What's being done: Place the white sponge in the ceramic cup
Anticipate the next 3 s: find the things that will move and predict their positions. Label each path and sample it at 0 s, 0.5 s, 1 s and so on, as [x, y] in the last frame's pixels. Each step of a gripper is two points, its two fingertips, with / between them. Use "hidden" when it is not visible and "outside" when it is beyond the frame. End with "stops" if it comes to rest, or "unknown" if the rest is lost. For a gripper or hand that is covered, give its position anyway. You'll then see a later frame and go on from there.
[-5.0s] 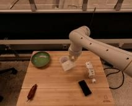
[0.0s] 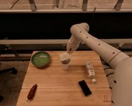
robot's right gripper: [70, 54]/[69, 53] [69, 54]/[69, 53] [69, 54]/[68, 53] [69, 54]/[68, 53] [69, 54]/[68, 54] [71, 56]/[66, 53] [75, 57]/[64, 52]

